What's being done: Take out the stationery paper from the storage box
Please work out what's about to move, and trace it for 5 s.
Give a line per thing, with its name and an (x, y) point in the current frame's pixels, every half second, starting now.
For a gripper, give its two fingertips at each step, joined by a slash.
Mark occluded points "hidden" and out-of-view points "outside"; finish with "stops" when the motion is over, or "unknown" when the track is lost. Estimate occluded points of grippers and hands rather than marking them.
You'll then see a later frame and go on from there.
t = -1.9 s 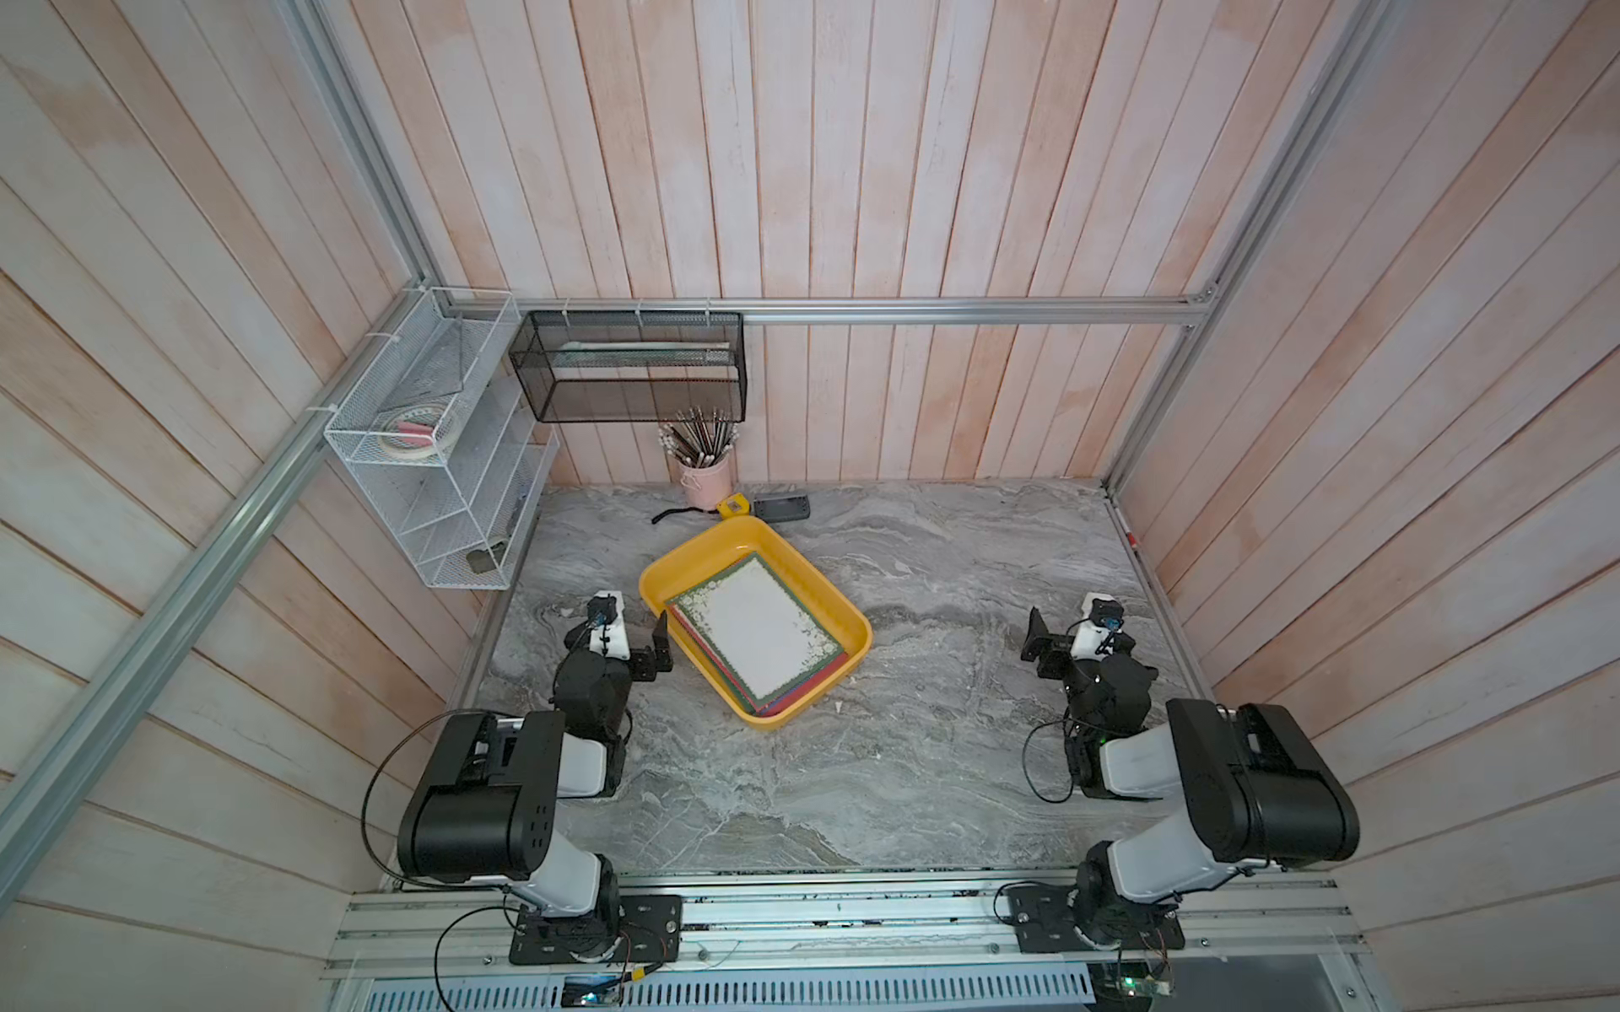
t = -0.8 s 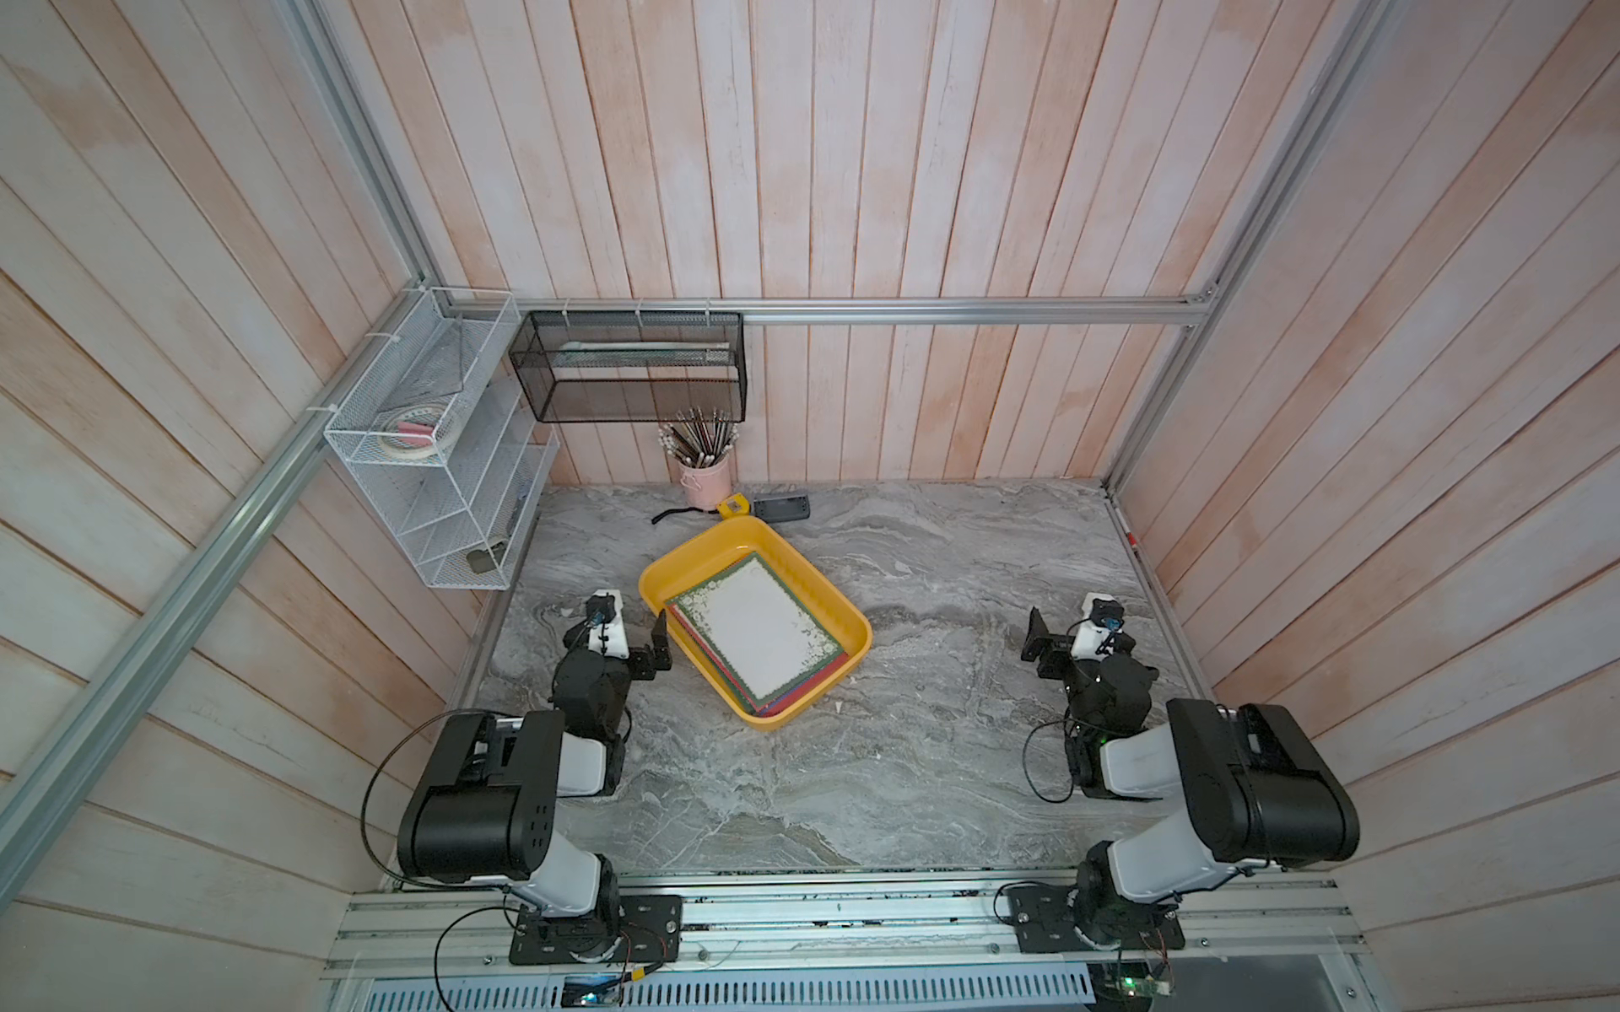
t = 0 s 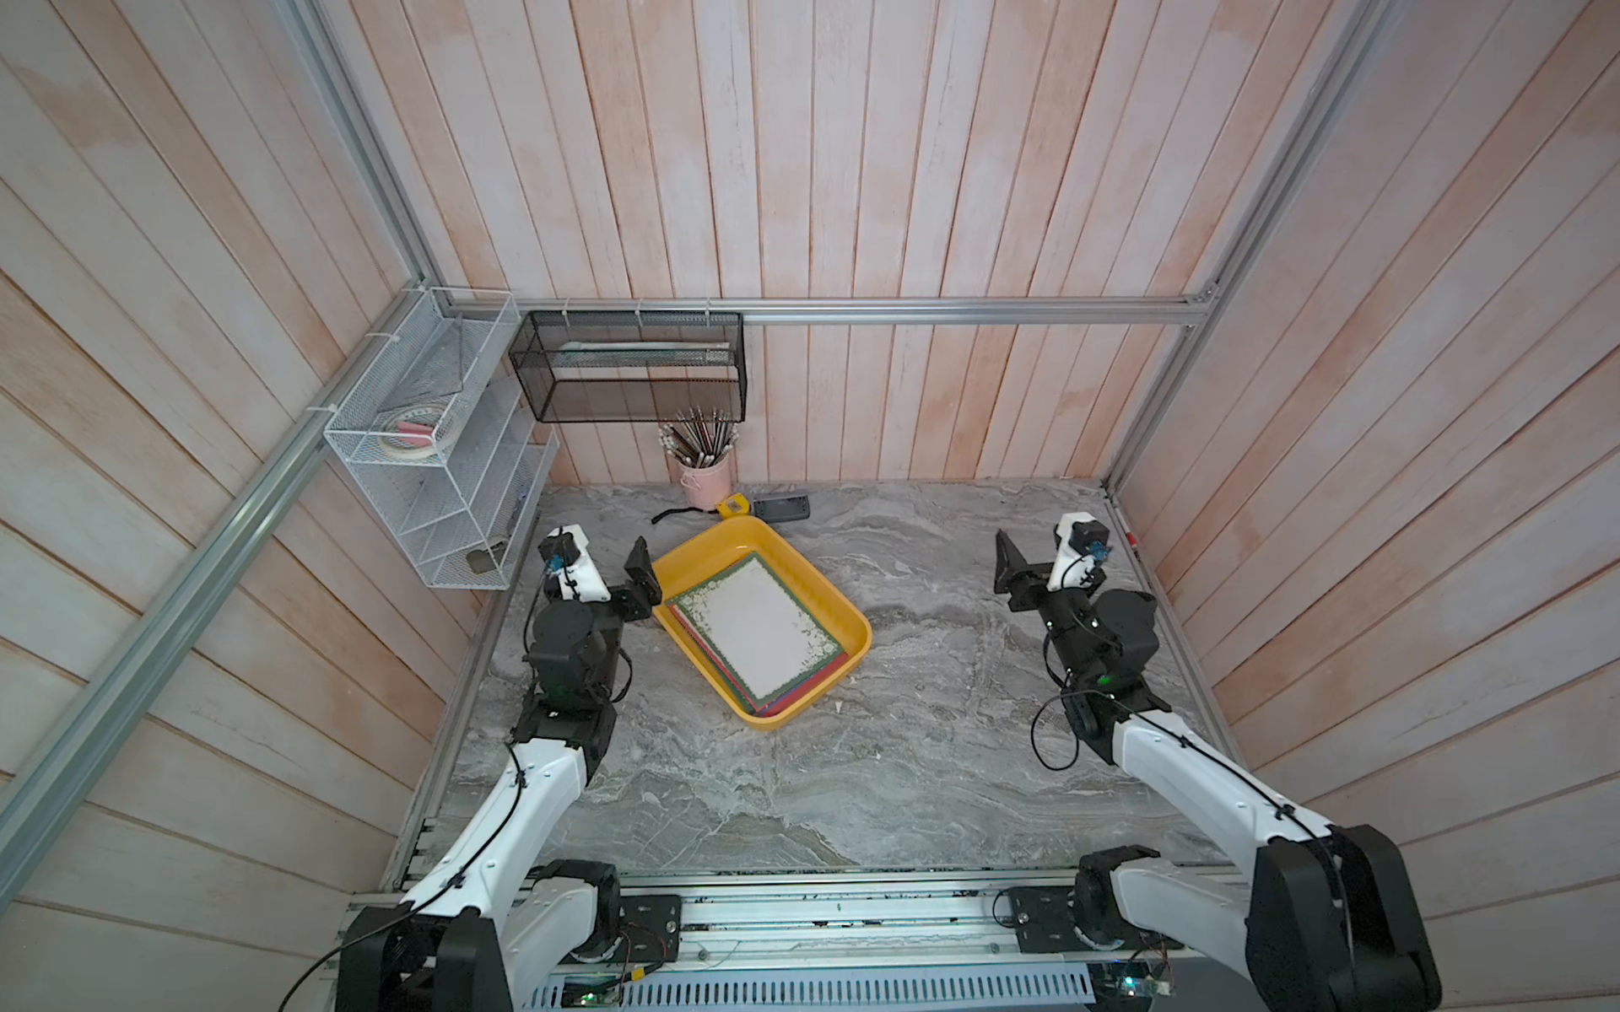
yellow storage box: (754, 617) (754, 617) (754, 617) (754, 617) (750, 621) (747, 625) (739, 631) (715, 649) (707, 654) (697, 657) (687, 661)
green-bordered stationery paper: (757, 627) (757, 627) (757, 627) (757, 627) (753, 631) (749, 635) (742, 642) (720, 659) (712, 666) (704, 669) (697, 672)
red-bordered stationery paper: (757, 630) (757, 630) (757, 630) (757, 630) (753, 634) (749, 638) (742, 644) (720, 662) (712, 669) (704, 671) (697, 674)
robot's left gripper: (588, 552)/(641, 542) (655, 600)/(696, 590) (660, 632)/(698, 620) (654, 637)/(693, 625) (643, 641)/(683, 629) (630, 640)/(668, 625) (629, 633)/(665, 618) stops
robot's right gripper: (1002, 534)/(1054, 529) (886, 546)/(905, 544) (843, 574)/(859, 574) (833, 595)/(846, 594) (818, 624)/(834, 622) (823, 574)/(843, 573) (799, 596)/(812, 594) (776, 654)/(794, 649) (780, 640)/(797, 637) (776, 657)/(789, 655) (763, 684)/(777, 681)

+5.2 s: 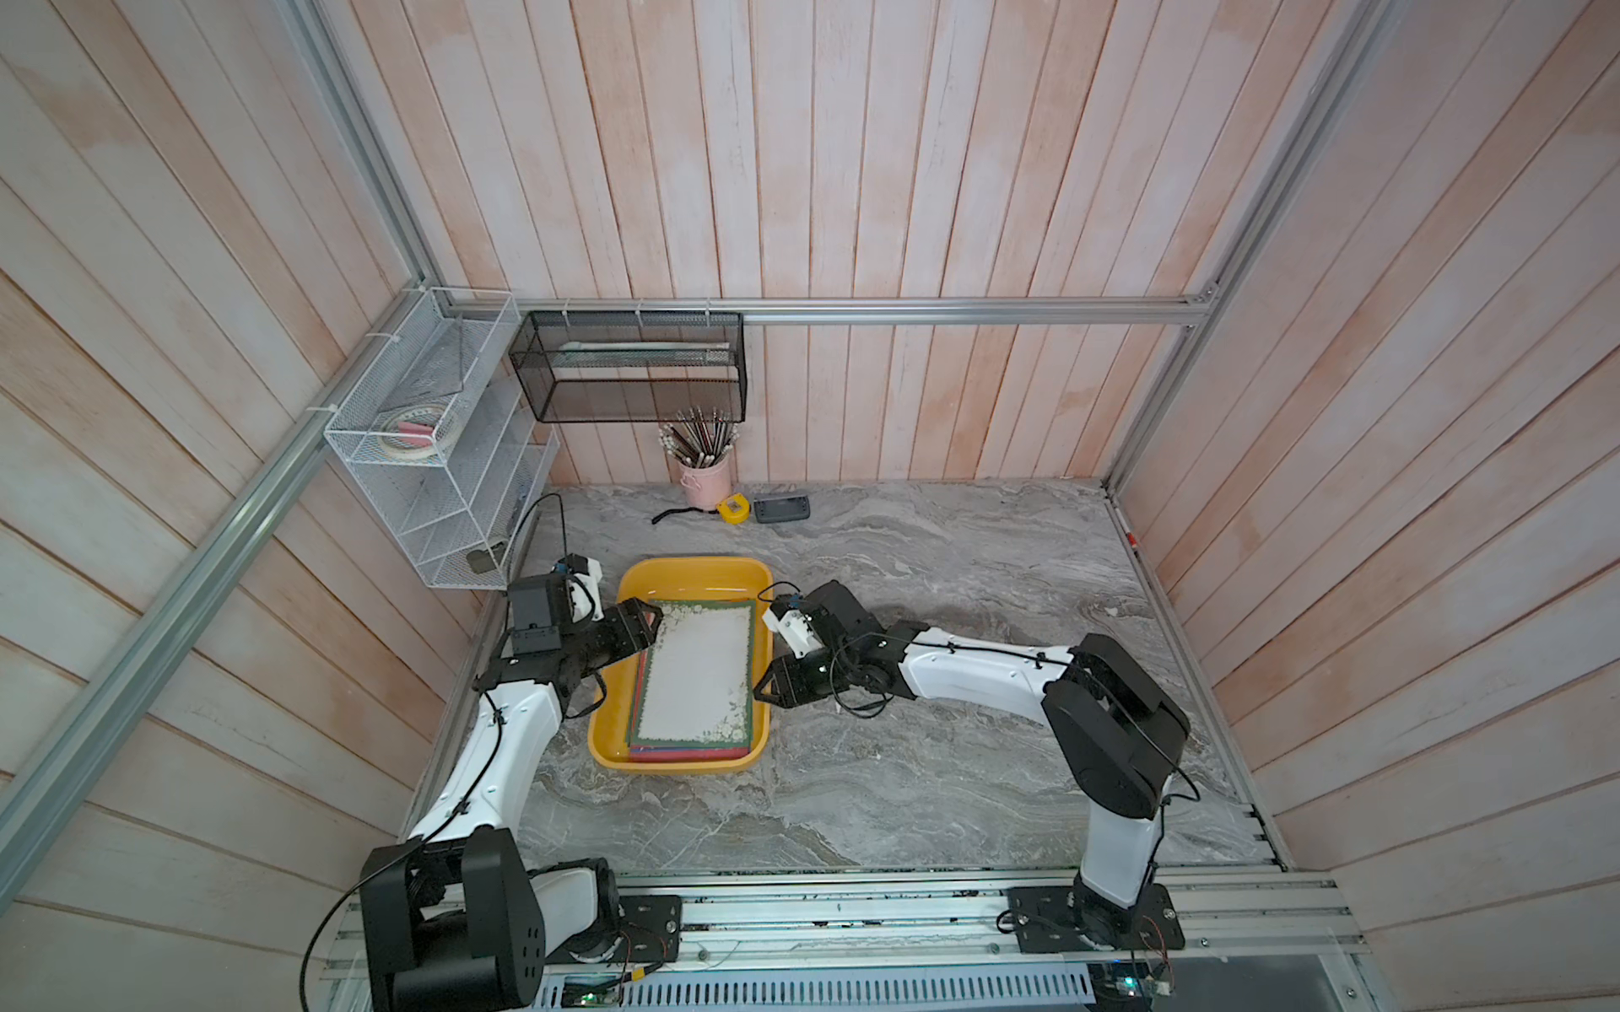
robot's left gripper: (625, 629)/(661, 613) (625, 633)/(657, 619) (642, 609)/(668, 602) (646, 627)/(671, 620) (649, 642)/(674, 637) (647, 649)/(674, 644) (646, 656)/(675, 652) (651, 656)/(679, 651) (662, 650)/(686, 644) (674, 650)/(697, 644) (683, 651)/(704, 644)
robot's right gripper: (755, 694)/(770, 690) (755, 687)/(775, 681) (769, 656)/(788, 655) (764, 660)/(781, 660) (763, 665)/(778, 666) (759, 666)/(774, 667) stops

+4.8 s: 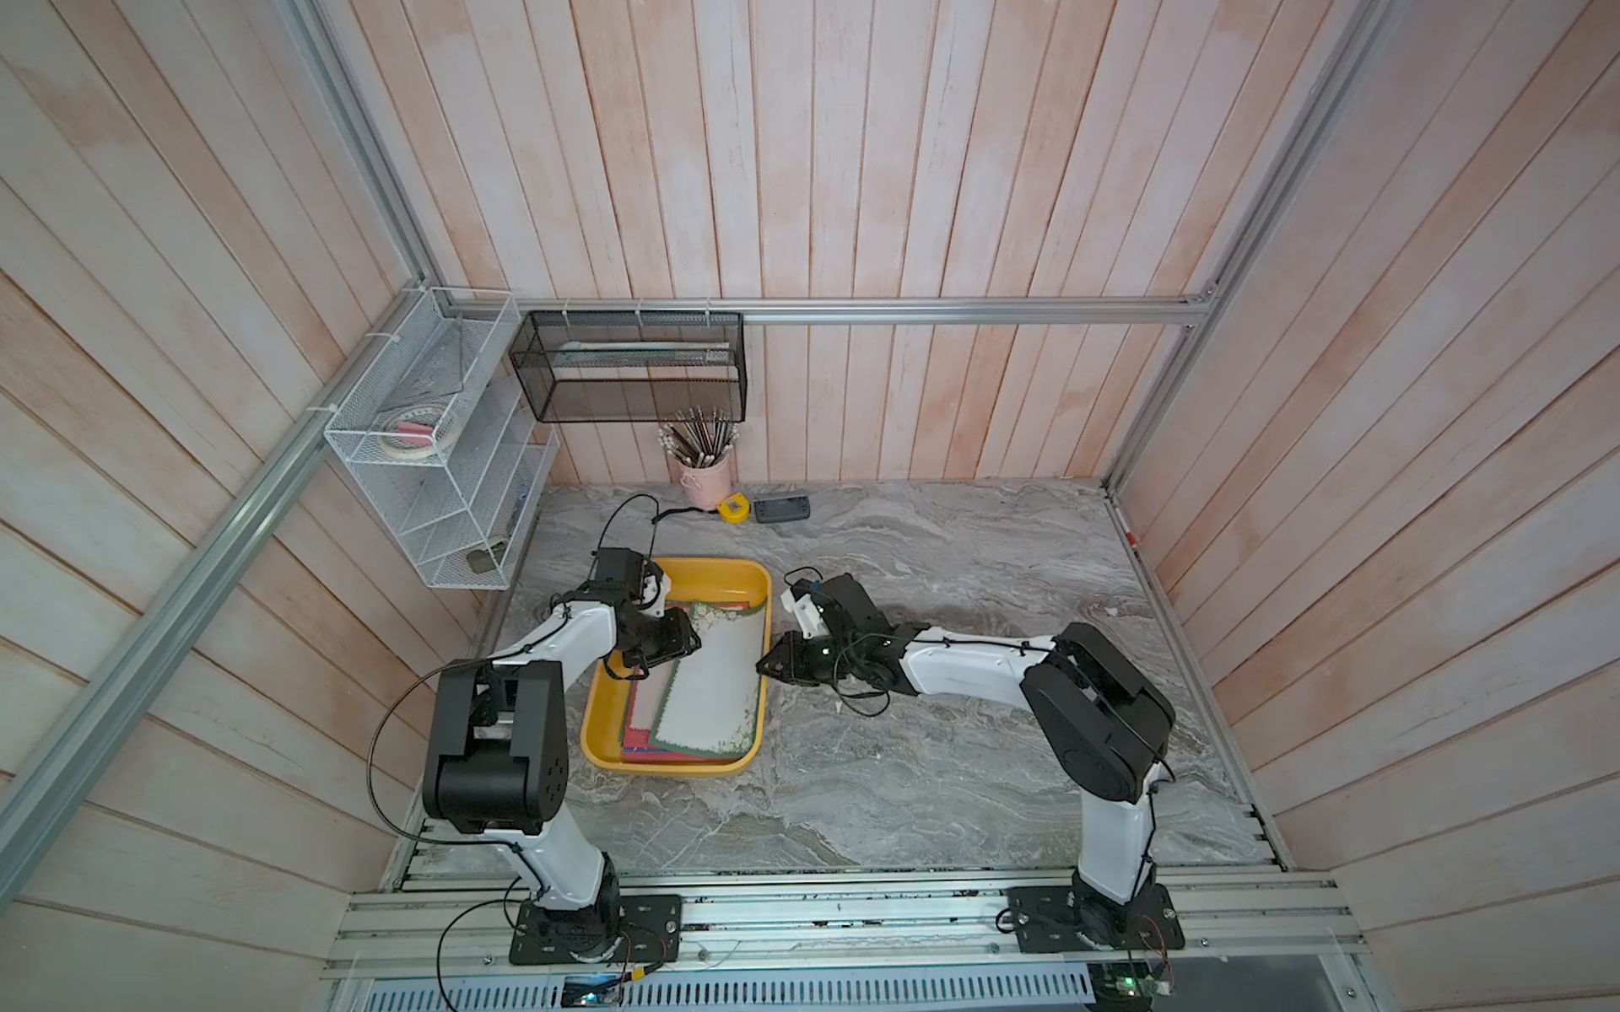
green-bordered stationery paper: (711, 678) (714, 681) (717, 684) (718, 687) (719, 688) (719, 688) (719, 686) (717, 662) (717, 601) (747, 515) (791, 535)
robot's left gripper: (679, 651)/(701, 644) (684, 653)/(703, 645) (688, 656)/(704, 646) (684, 669)/(701, 659) (686, 669)/(699, 662) (690, 672)/(703, 666) (693, 673)/(699, 670) (693, 655)/(694, 655) (689, 588)/(690, 588) (699, 499)/(700, 500) (733, 531)/(733, 533)
robot's right gripper: (757, 668)/(765, 669) (757, 668)/(765, 669) (757, 668)/(764, 669) (755, 668)/(762, 669) (755, 669)/(762, 670) (755, 669)/(762, 670) (754, 669)/(761, 671) (749, 665)/(766, 667) (764, 620)/(792, 616) (865, 583)/(917, 539) (909, 589)/(967, 513)

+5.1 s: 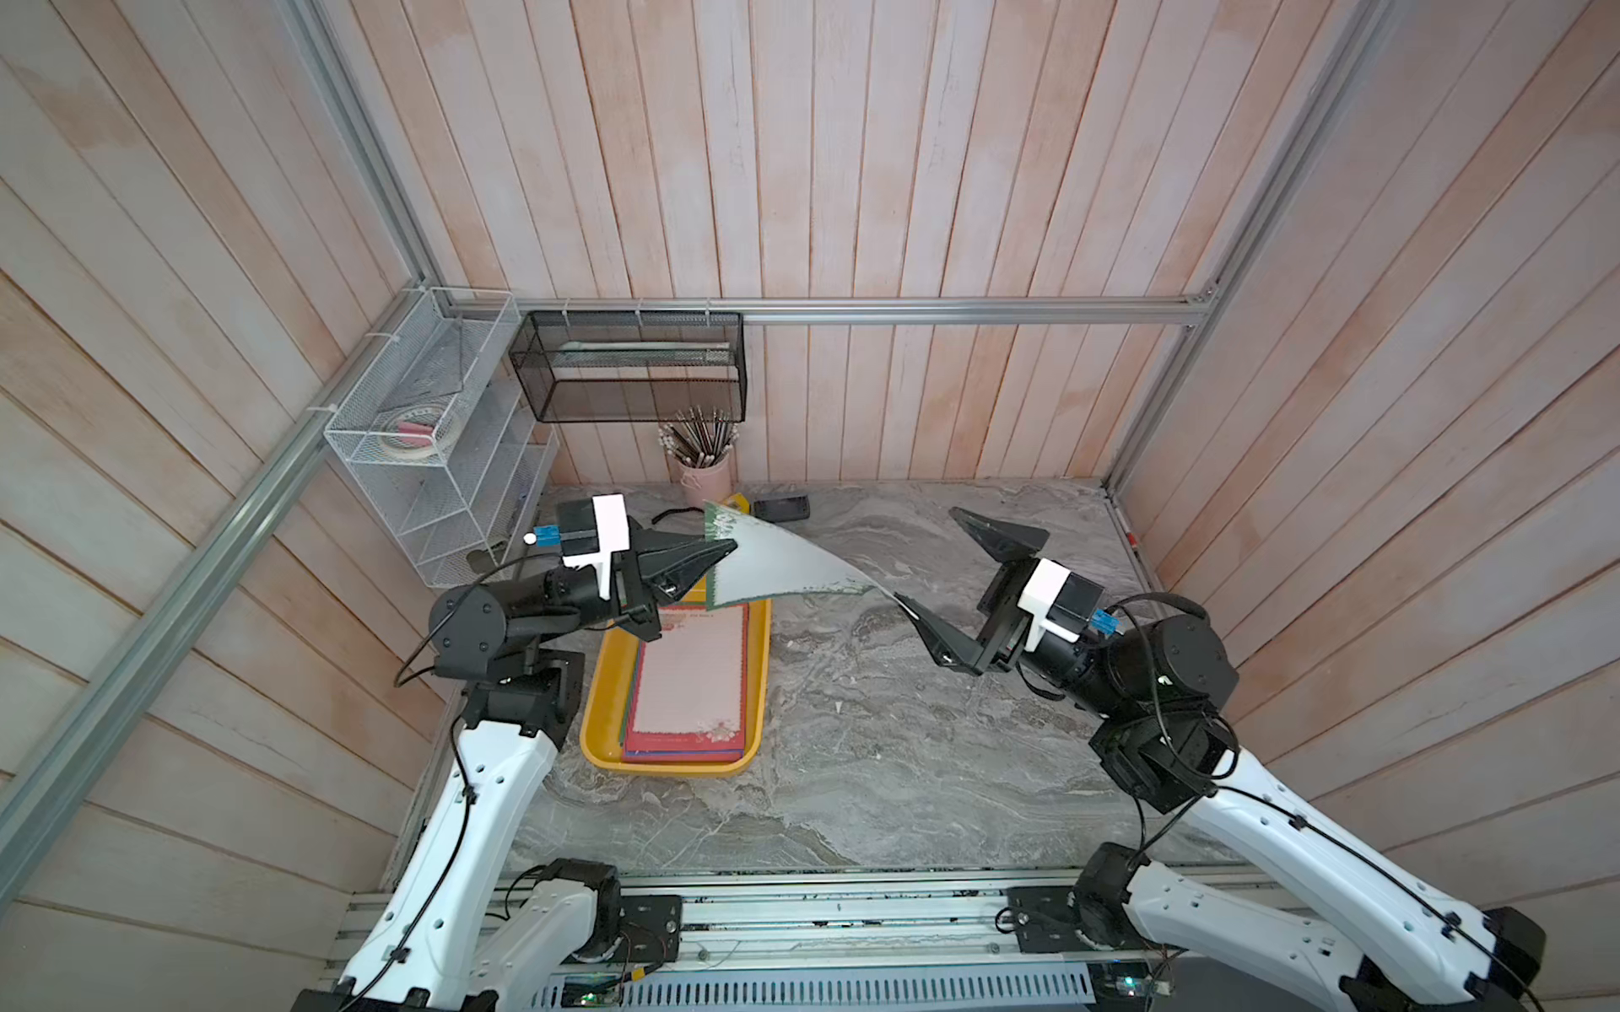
green-bordered stationery paper: (787, 562) (793, 567) (798, 571) (805, 580) (814, 586) (830, 591) (898, 558) (944, 521) (949, 600) (924, 630) (909, 663)
robot's left gripper: (733, 539)/(733, 540) (729, 551)/(729, 553) (730, 555)/(730, 556) (735, 562)/(735, 563) (740, 568)/(741, 569) (734, 538)/(745, 605) (712, 521)/(744, 620) (729, 503)/(762, 583) (756, 501)/(786, 566) (774, 508)/(806, 567) (778, 513)/(811, 571)
robot's right gripper: (898, 592)/(949, 513) (891, 616)/(928, 532) (911, 619)/(952, 532) (856, 609)/(873, 551) (853, 600)/(861, 566) (866, 578)/(866, 577) (922, 546)/(922, 545) (972, 538)/(972, 538) (969, 600)/(970, 600) (944, 627)/(944, 627) (927, 656)/(927, 656)

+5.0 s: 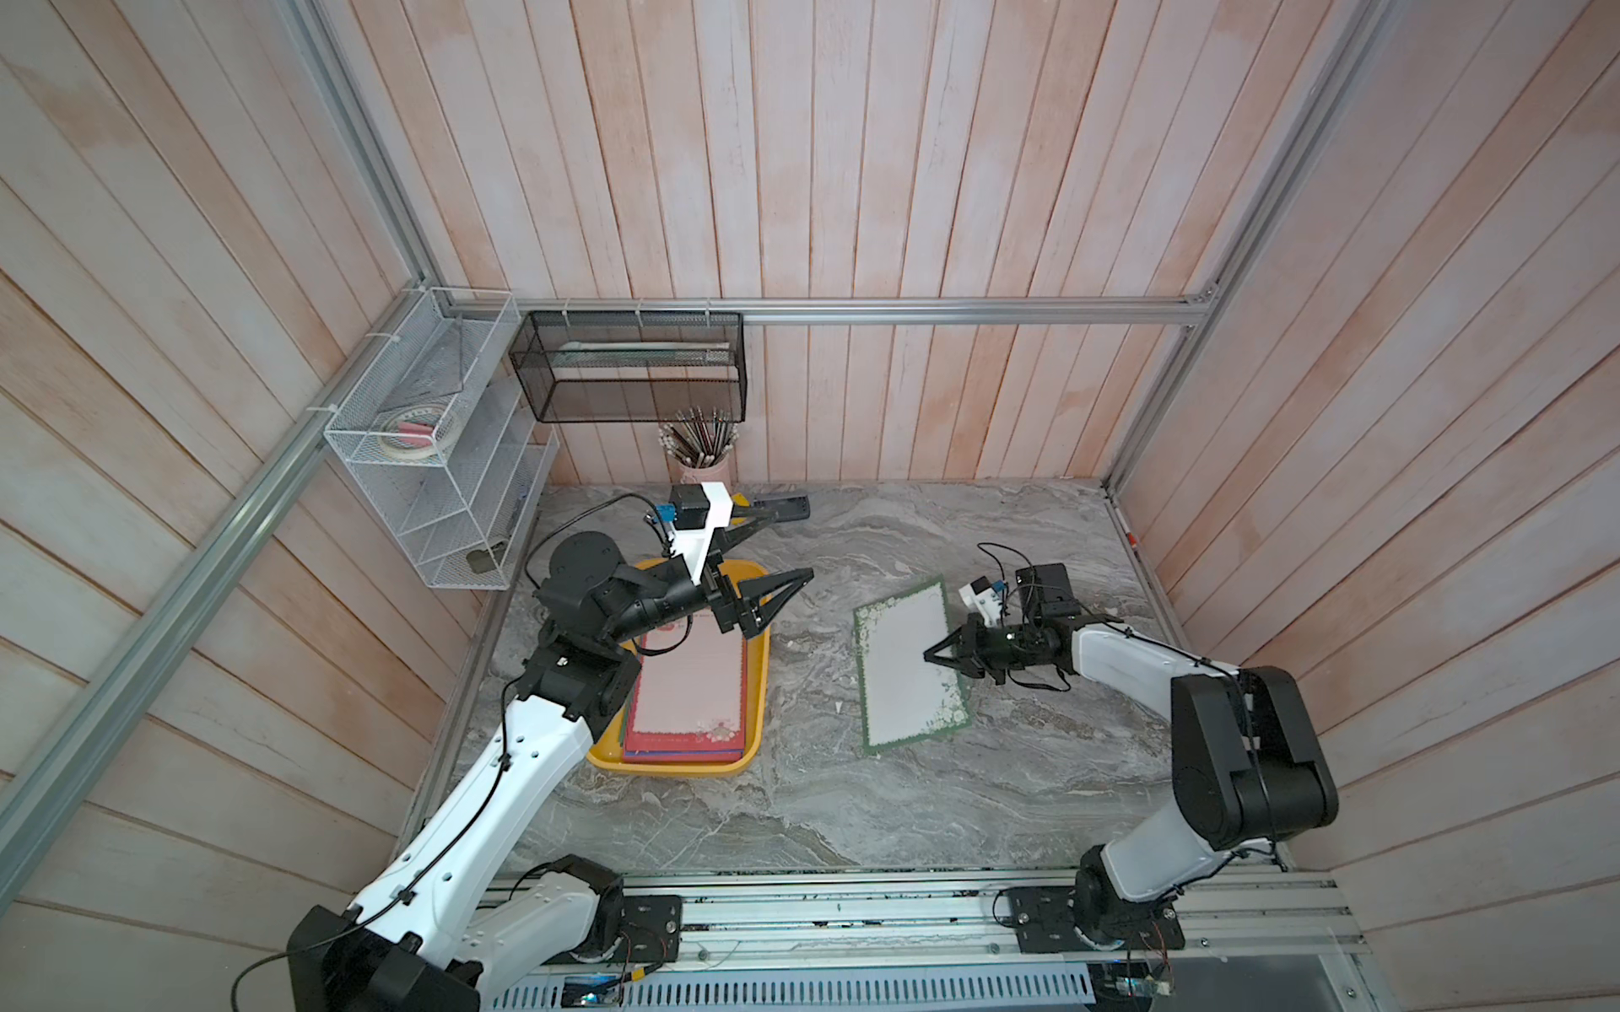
robot's left gripper: (778, 513)/(811, 571) (777, 513)/(810, 572) (776, 513)/(810, 572) (773, 512)/(810, 570) (772, 511)/(809, 568) (761, 501)/(803, 556) (746, 484)/(793, 524) (683, 506)/(732, 521) (634, 578)/(666, 571) (638, 620)/(667, 611) (642, 639)/(672, 633)
robot's right gripper: (927, 656)/(927, 656) (935, 664)/(936, 665) (942, 665)/(951, 669) (949, 662)/(968, 669) (964, 647)/(993, 656) (987, 610)/(1021, 619) (913, 581)/(946, 572) (882, 575)/(902, 567) (797, 630)/(812, 628) (767, 646)/(782, 646) (757, 657)/(772, 657)

